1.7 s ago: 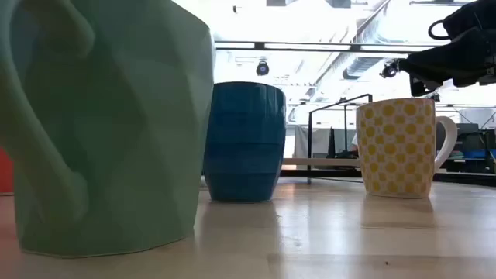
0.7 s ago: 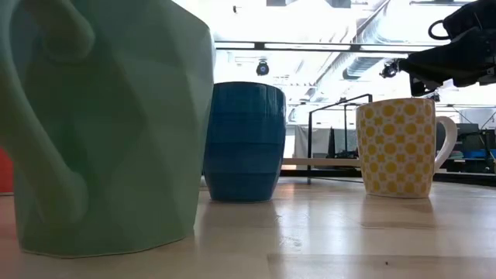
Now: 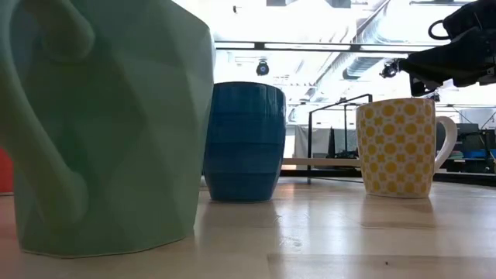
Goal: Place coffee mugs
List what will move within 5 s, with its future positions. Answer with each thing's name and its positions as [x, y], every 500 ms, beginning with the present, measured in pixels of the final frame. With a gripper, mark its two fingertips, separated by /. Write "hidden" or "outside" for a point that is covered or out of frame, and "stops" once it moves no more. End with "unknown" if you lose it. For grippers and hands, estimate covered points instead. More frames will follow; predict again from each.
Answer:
robot's left gripper: [126, 48]/[122, 37] [130, 42]/[127, 30] [121, 2]/outside outside outside [108, 11]/outside [96, 31]/[91, 20] stops
robot's right gripper: [408, 61]/[400, 66] [407, 61]/[400, 65] [406, 50]/[400, 58] outside [372, 15]/[371, 22] [389, 69]/[390, 74] [377, 99]/[378, 102] [363, 94]/[364, 97] [361, 92]/[362, 96] [355, 88]/[355, 92] [375, 114]/[372, 116]

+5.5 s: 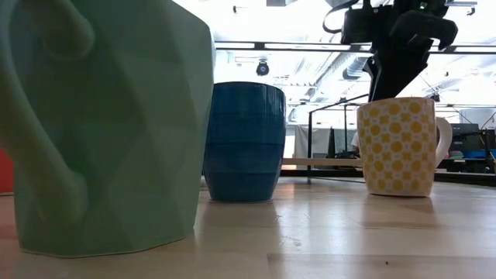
yellow patterned mug: [399, 146] [398, 147] [397, 147] [397, 147] [398, 147] [399, 147] [389, 145] [354, 111] [310, 74] [302, 102] [307, 131]
robot's right gripper: [372, 115]/[369, 116] [367, 102]/[364, 103] [374, 106]/[370, 106] [370, 122]/[367, 121] [372, 138]/[367, 137] [373, 143]/[369, 142] [369, 141]/[369, 141] [352, 101]/[352, 101] [302, 62]/[302, 62] [308, 110]/[308, 110] [309, 122]/[309, 122]

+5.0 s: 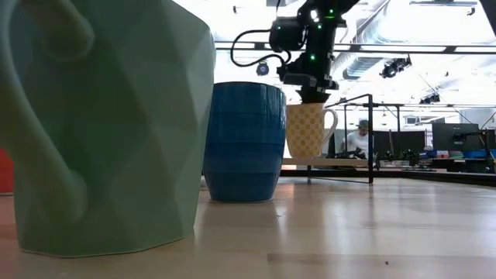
robot's right gripper: [309, 122]/[309, 122] [302, 121]/[305, 121] [295, 104]/[298, 104] [293, 88]/[295, 90] [298, 96]/[300, 97] [303, 117]/[305, 117] [302, 119]/[303, 119] [301, 119]/[303, 120] [297, 121]/[299, 121] [296, 122]/[298, 123] [290, 120]/[292, 121]

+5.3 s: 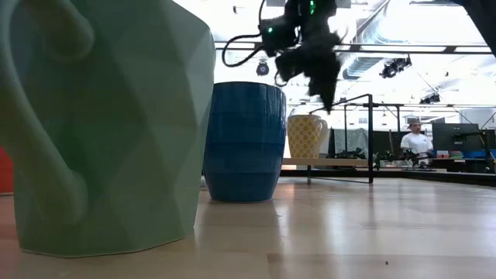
red mug: [11, 150] [11, 150] [11, 150] [11, 150] [11, 150] [11, 150] [12, 150] [14, 150] hidden [201, 73] [209, 104]
robot's left gripper: [99, 31]/[95, 20] [101, 40]/[99, 30] [35, 46]/[21, 35] [30, 74]/[19, 69] [49, 101]/[39, 100] [59, 117]/[49, 116] [50, 116]/[49, 116] [55, 72]/[55, 72] outside [200, 68]/[200, 68] [207, 109]/[207, 109]
robot's right gripper: [334, 108]/[334, 111] [376, 26]/[372, 30] [368, 47]/[368, 53] [364, 56]/[364, 61] stops

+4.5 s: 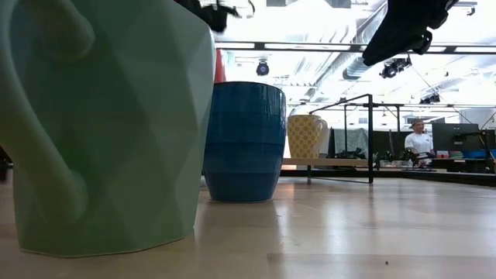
red mug: [201, 73] [209, 104] [215, 129] [215, 129] hidden hidden hidden hidden [215, 129] stops
robot's left gripper: [200, 68]/[200, 68] [207, 109]/[207, 109] [209, 113]/[210, 112] [212, 95]/[215, 93] [191, 6]/outside outside [6, 47]/outside outside [10, 44]/outside [20, 44]/outside [20, 44]/outside
robot's right gripper: [364, 59]/[365, 63] [364, 59]/[365, 63] [364, 59]/[365, 63] [364, 59]/[365, 63] [348, 36]/[347, 41] [289, 47]/[288, 52] [254, 77]/[254, 81] [248, 98]/[249, 101] [252, 117]/[253, 119] [240, 111]/[242, 113] [238, 128]/[240, 130]

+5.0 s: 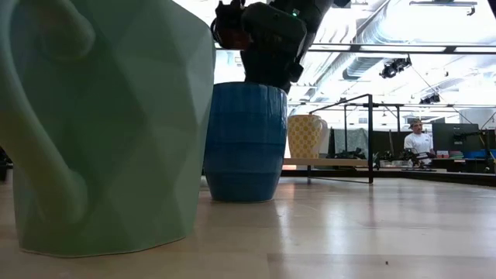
blue mug: [244, 141] [247, 114] [252, 30] [269, 81] [271, 118] [270, 129] stops
robot's left gripper: [20, 44]/outside [23, 44]/[3, 33] [29, 43]/[11, 34] [36, 43]/[19, 34] [40, 43]/[24, 34] [40, 42]/[24, 33] [40, 41]/[25, 31] [40, 41]/[25, 31] [46, 40]/[32, 31] stops
robot's right gripper: [239, 128]/[240, 130] [239, 136]/[239, 137] [251, 25]/[251, 25] [272, 79]/[272, 79] [275, 117]/[275, 117] [273, 122]/[273, 122] [273, 122]/[275, 122] [252, 84]/[254, 86] [245, 94]/[247, 95] [239, 114]/[240, 115] [230, 117]/[231, 118]

